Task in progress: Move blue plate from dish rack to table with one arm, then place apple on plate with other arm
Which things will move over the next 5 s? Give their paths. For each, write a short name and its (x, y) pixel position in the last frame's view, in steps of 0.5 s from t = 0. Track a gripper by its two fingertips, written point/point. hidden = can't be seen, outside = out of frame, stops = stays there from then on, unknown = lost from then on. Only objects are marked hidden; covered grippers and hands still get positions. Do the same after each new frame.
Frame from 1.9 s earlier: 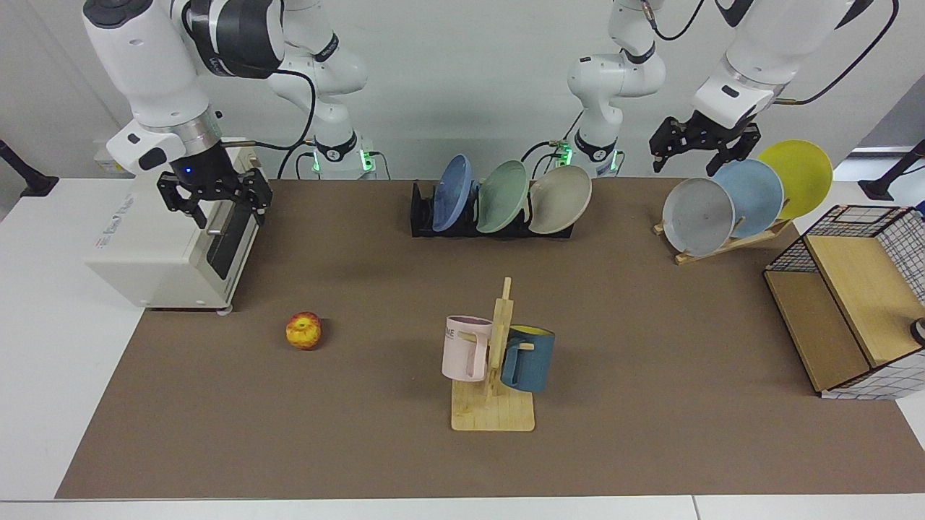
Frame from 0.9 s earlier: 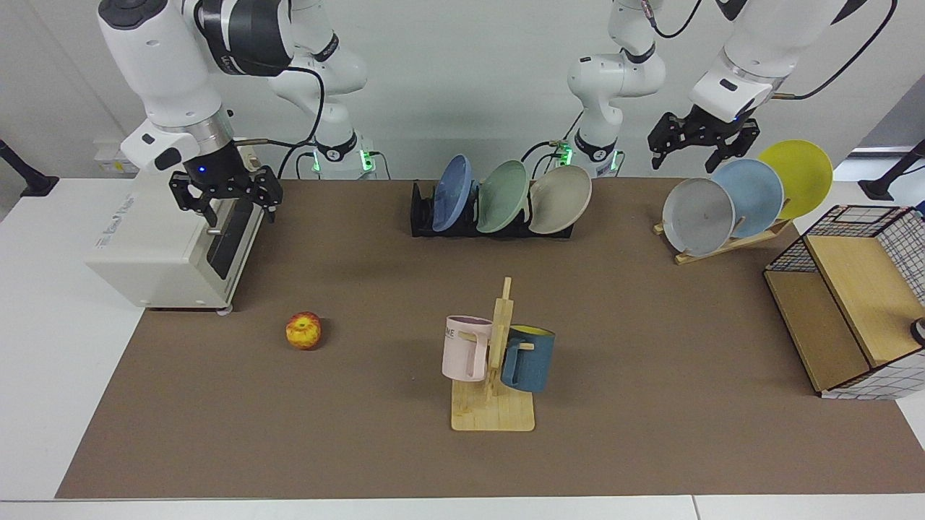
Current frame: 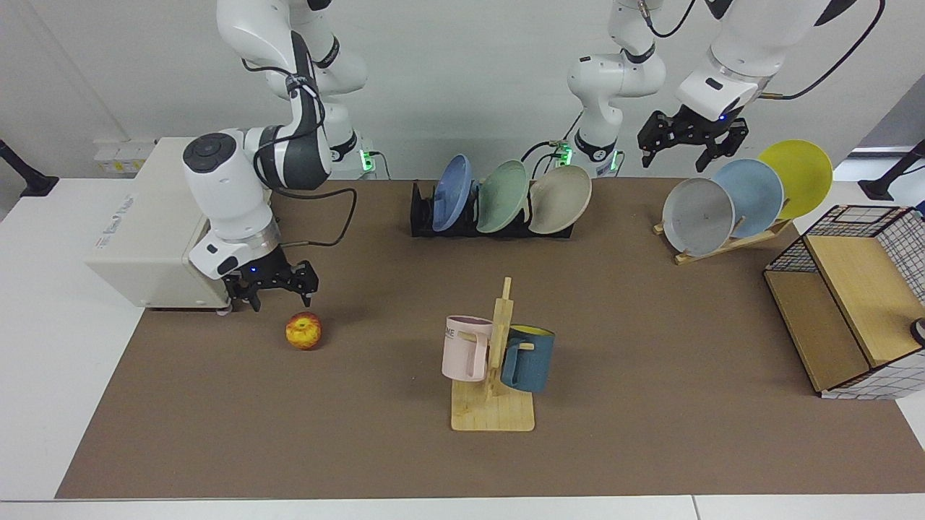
red-yellow apple: (303, 331) (303, 331) (303, 331) (303, 332) (302, 334) (288, 327) (256, 296) stops
robot's left gripper: (646, 165)/(696, 169) (608, 153)/(657, 161) (548, 143)/(591, 157) (472, 149)/(508, 165) (449, 163)/(483, 177) (436, 160)/(468, 172) (434, 162)/(454, 169) (436, 163)/(449, 168) (460, 180)/(465, 181) (470, 177)/(473, 177) (481, 181)/(483, 181)
robot's right gripper: (261, 309)/(307, 305) (280, 340)/(323, 335) (285, 341)/(327, 335) (291, 342)/(321, 337) (290, 343)/(321, 339) (275, 336)/(308, 332) (239, 300)/(274, 297) stops

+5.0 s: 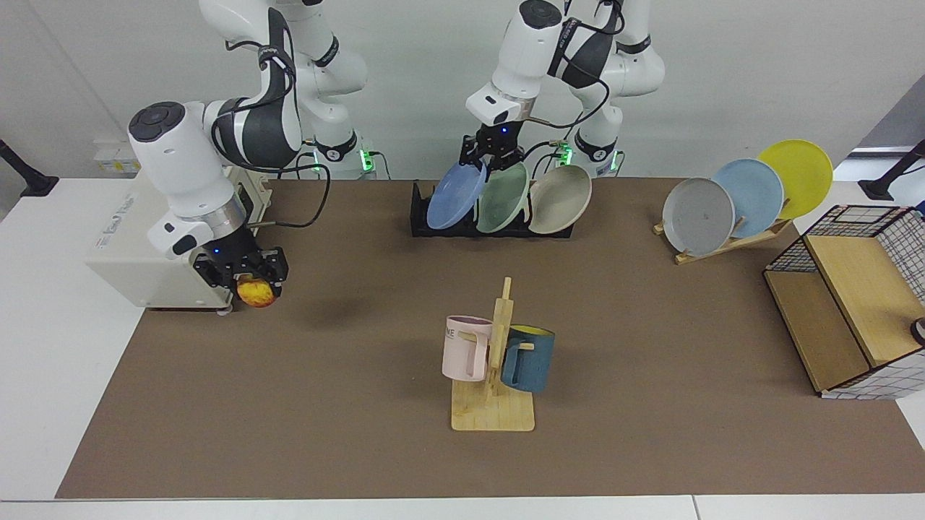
red-yellow apple: (256, 290) (273, 295) (298, 315) (310, 324) (315, 321) (365, 301) (418, 281) (461, 275) (486, 277) stops
blue plate: (457, 194) (497, 224) (517, 262) (515, 284) (494, 291) stops
robot's left gripper: (482, 181)/(484, 182) (524, 214)/(526, 215) (551, 260)/(553, 261) (545, 285)/(546, 286) (528, 290)/(534, 294) (520, 288)/(538, 297) (540, 267)/(565, 275) (596, 220)/(629, 226) (639, 204)/(674, 208) (649, 198)/(700, 204) (655, 188)/(706, 194)
robot's right gripper: (244, 298)/(278, 295) (260, 304)/(295, 300) (288, 326)/(322, 322) (304, 333)/(336, 331) (300, 329)/(331, 327) (346, 311)/(377, 309) (406, 289)/(437, 286) (460, 274)/(490, 272) (472, 286)/(501, 284) (479, 290)/(507, 288) (472, 289)/(511, 287)

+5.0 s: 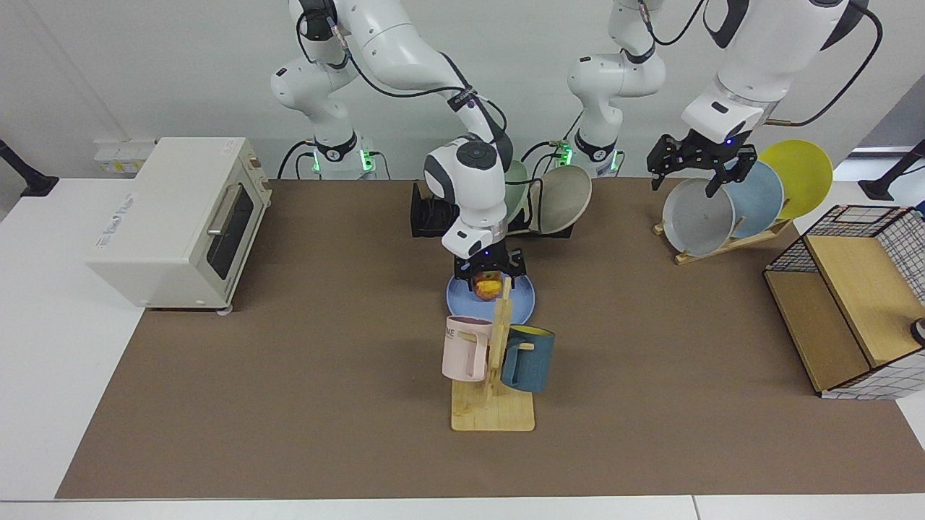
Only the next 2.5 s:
robot's right gripper: (472, 289)/(511, 287) (462, 290)/(503, 289) (370, 285)/(416, 284) (311, 259)/(359, 258) (259, 244)/(309, 244) (245, 240)/(296, 239)

